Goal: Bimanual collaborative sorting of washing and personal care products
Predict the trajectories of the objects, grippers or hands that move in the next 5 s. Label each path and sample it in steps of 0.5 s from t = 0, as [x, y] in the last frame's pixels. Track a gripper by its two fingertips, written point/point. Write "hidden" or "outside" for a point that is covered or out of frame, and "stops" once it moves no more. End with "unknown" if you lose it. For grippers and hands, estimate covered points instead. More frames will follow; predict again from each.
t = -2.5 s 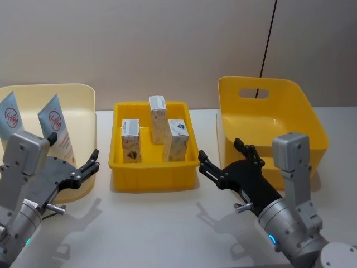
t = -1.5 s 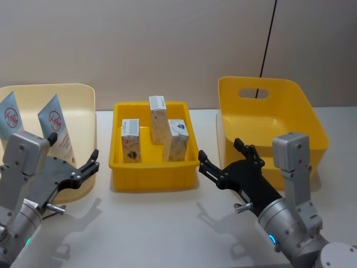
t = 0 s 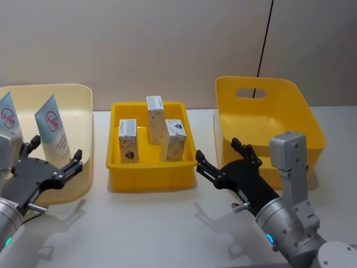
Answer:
blue and white cleanser tube: [56, 136] [56, 136] [56, 136] [56, 136] [57, 135] [61, 134] [61, 132] [58, 117] [68, 104] [91, 104] [126, 117]
left gripper: [38, 137]/[80, 151] [31, 136]/[72, 144] [27, 135]/[66, 137] [35, 132]/[72, 134] [43, 129]/[76, 130] [55, 127]/[72, 128] [58, 124]/[70, 125] [56, 107]/[67, 108] [69, 95]/[79, 97] [96, 96]/[104, 99] [133, 111]/[140, 114]

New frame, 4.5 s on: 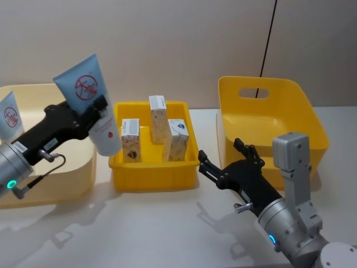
blue and white cleanser tube: [91, 104] [126, 117] [144, 127] [149, 130] [151, 131] [152, 131] stops
left gripper: [96, 96]/[104, 99] [133, 111]/[140, 114] [154, 121]/[160, 124] [159, 123]/[165, 127] [162, 124]/[168, 128] [162, 125]/[169, 129] [162, 125]/[169, 129] [163, 125]/[170, 129] stops
right gripper: [201, 152]/[237, 140] [201, 152]/[237, 140] [195, 153]/[229, 140] [199, 159]/[227, 143] [201, 162]/[223, 144] [204, 164]/[218, 144] [190, 163]/[206, 138] [167, 169]/[183, 140] [151, 166]/[173, 134] [148, 165]/[165, 138] [147, 163]/[159, 144]

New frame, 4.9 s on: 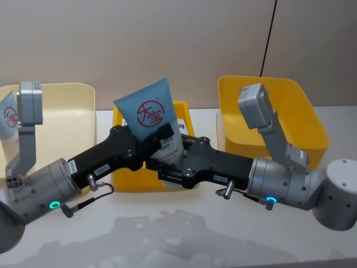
blue and white cleanser tube: [155, 132] [155, 132] [155, 132] [172, 126] [206, 118] [245, 105] [269, 88] [277, 78] [271, 94] [268, 116] [257, 132]
left gripper: [165, 125]/[171, 129] [161, 119]/[175, 132] [158, 114]/[178, 135] [158, 114]/[178, 136] [158, 114]/[178, 136] stops
right gripper: [147, 164]/[160, 144] [147, 163]/[159, 145] [148, 162]/[158, 147] [163, 156]/[173, 142] [194, 144]/[208, 133] [230, 128]/[247, 119] [254, 108]/[271, 102] [262, 95]/[279, 90] [258, 111]/[274, 106] [250, 117]/[272, 111] [244, 119]/[277, 109]

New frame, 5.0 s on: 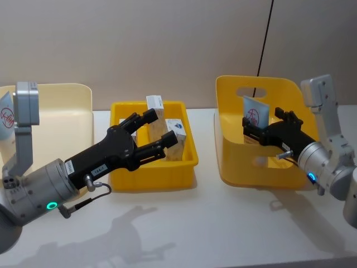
blue and white cleanser tube: [257, 132] [257, 132] [260, 134] [273, 137] [273, 137] [268, 136] [270, 136] [272, 136] [270, 135] [267, 135] [265, 135]
left gripper: [156, 114]/[175, 137] [156, 114]/[176, 137] [158, 114]/[177, 136] [158, 114]/[178, 136] [156, 116]/[177, 138] [142, 125]/[168, 146] [120, 130]/[150, 150] [98, 135]/[133, 153] [80, 135]/[118, 153] [65, 135]/[105, 152] [52, 135]/[94, 151]
right gripper: [244, 119]/[277, 109] [244, 118]/[277, 108] [241, 109]/[273, 97] [239, 104]/[272, 89] [233, 111]/[266, 96] [210, 140]/[245, 127] [206, 145]/[241, 133] [201, 151]/[237, 139] [195, 150]/[231, 138] [189, 147]/[225, 134] [183, 144]/[218, 131]

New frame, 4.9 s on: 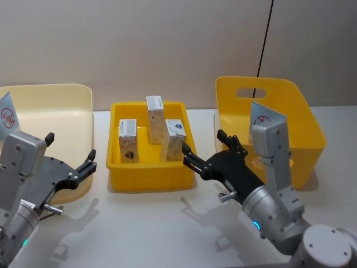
small white patterned carton: [175, 141] [175, 141] [175, 141] [175, 141] [175, 141] [176, 140] [176, 139] [175, 137] [199, 109] [223, 82] [243, 78]
right gripper: [185, 145]/[220, 132] [176, 140]/[212, 128] [170, 135]/[205, 125] [165, 131]/[199, 124] [161, 130]/[195, 124] [164, 129]/[191, 124] [167, 126]/[187, 122] [168, 122]/[186, 119] [195, 94]/[213, 92] [221, 66]/[240, 65] [241, 62]/[261, 61]

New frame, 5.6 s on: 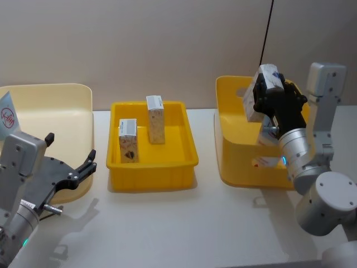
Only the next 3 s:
small white patterned carton: [262, 93] [253, 123] [237, 128] [233, 129] stops
right gripper: [261, 75]/[281, 75] [255, 81]/[280, 81] [248, 83]/[286, 82] [245, 76]/[284, 76] [243, 63]/[283, 62] [233, 76]/[272, 72] [226, 88]/[264, 83]

